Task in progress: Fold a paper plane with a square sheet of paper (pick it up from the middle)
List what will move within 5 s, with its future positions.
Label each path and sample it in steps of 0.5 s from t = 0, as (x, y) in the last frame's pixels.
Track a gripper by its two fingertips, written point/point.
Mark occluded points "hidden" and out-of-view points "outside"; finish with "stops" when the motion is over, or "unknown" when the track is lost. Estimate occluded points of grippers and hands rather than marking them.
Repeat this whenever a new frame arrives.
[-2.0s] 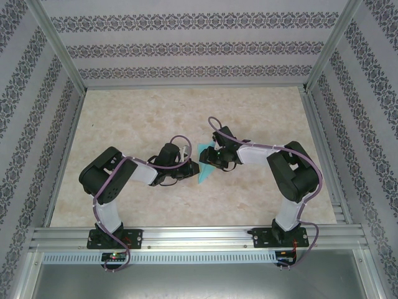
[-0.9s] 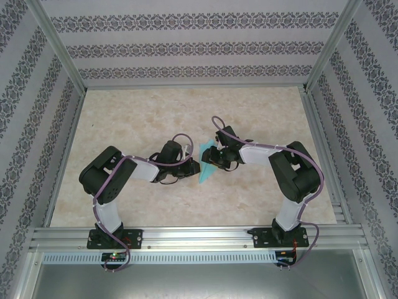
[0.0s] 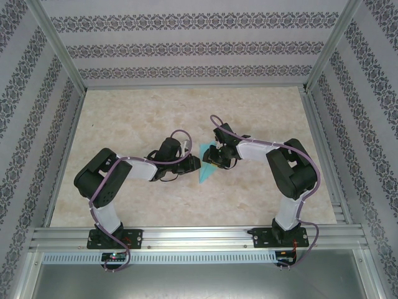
robot's right gripper: (206, 162)/(212, 165) (206, 163)/(212, 165) (206, 163)/(212, 165) (207, 163)/(212, 165) (206, 163)/(212, 166) (206, 163)/(212, 166) (206, 163)/(212, 166) (205, 162)/(211, 165) (207, 151)/(212, 153) (204, 161)/(205, 162) (205, 163)/(206, 164)

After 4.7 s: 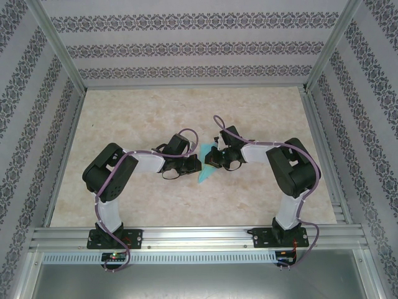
robot's right gripper: (205, 163)/(205, 163) (205, 164)/(206, 164) (205, 164)/(206, 164) (205, 164)/(206, 164) (206, 163)/(207, 163) (211, 156)/(212, 156) (208, 149)/(209, 149) (207, 154)/(208, 155) (214, 145)/(214, 145) (222, 134)/(222, 134) (206, 154)/(206, 154)

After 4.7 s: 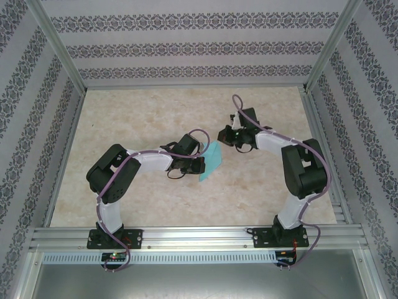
robot's left gripper: (202, 172)/(202, 172) (202, 171)/(202, 171) (201, 172)/(204, 172) (204, 174)/(206, 174) (204, 175)/(206, 175) (201, 180)/(202, 180) (201, 180)/(201, 180) (204, 172)/(205, 172) (202, 177)/(202, 177) (198, 175)/(199, 175) (202, 173)/(202, 173)
robot's right gripper: (217, 139)/(217, 139) (206, 158)/(206, 158) stops

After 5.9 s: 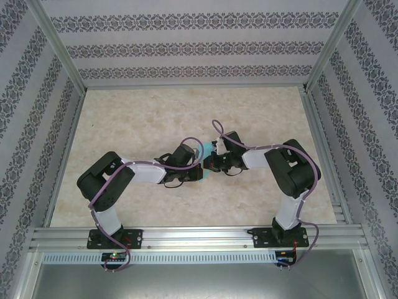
light blue folded paper: (208, 159) (208, 159) (208, 159) (207, 159) (206, 160) (205, 160) (205, 160) (204, 154) (198, 138) (194, 138) (188, 138)
robot's left gripper: (201, 176)/(201, 176) (201, 176)/(201, 176) (200, 177)/(201, 177) (201, 178)/(201, 178) (191, 166)/(201, 165) (173, 172)/(189, 168) (170, 172)/(188, 166) (179, 171)/(192, 162) (190, 157)/(196, 151) (193, 154)/(195, 153) (185, 151)/(185, 151)
robot's right gripper: (202, 167)/(202, 167) (202, 167)/(202, 167) (208, 152)/(209, 152) (221, 133)/(223, 133) (211, 155)/(218, 158) (205, 157)/(211, 160) (200, 157)/(203, 159) (200, 148)/(201, 149) (194, 140)/(194, 140) (191, 140)/(192, 141) (212, 137)/(220, 143)

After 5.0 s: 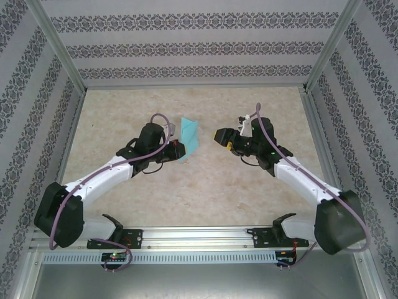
light blue folded paper: (188, 138) (171, 140) (169, 147) (170, 156) (169, 157) (179, 159) (194, 160) stops
robot's left gripper: (185, 151)/(186, 151) (162, 153)/(162, 153) (170, 161)/(180, 164) (147, 157)/(168, 154) (126, 169)/(145, 159) (130, 169)/(149, 158) (141, 170)/(157, 159) (158, 170)/(173, 162) (175, 172)/(187, 166) (182, 171)/(191, 166) (186, 167)/(193, 162)
robot's right gripper: (212, 137)/(220, 143) (229, 146)/(244, 154) (240, 151)/(255, 159) (204, 162)/(213, 164) (164, 166)/(168, 167) (176, 174)/(179, 173) (195, 170)/(201, 170) (194, 165)/(198, 166) (198, 164)/(202, 165) stops

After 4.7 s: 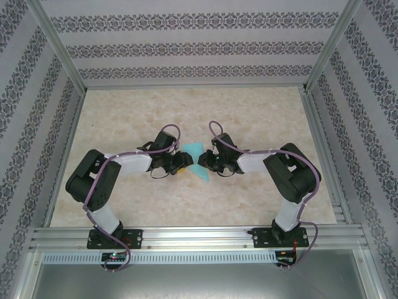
robot's left gripper: (185, 169)/(192, 164) (184, 167)/(193, 161) (186, 167)/(193, 161) (190, 164)/(193, 162) (190, 164)/(190, 164) (192, 162)/(192, 162) (192, 162)/(192, 162) (189, 162)/(193, 159) (189, 160)/(190, 159) (189, 161)/(190, 160) (177, 156)/(182, 150)
robot's right gripper: (199, 163)/(202, 165) (199, 163)/(202, 165) (199, 163)/(202, 165) (199, 163)/(202, 165) (199, 159)/(209, 160) (201, 170)/(209, 166) (194, 174)/(200, 168) (197, 169)/(198, 169) (195, 172)/(197, 169) (193, 168)/(195, 166) (194, 166)/(194, 166)

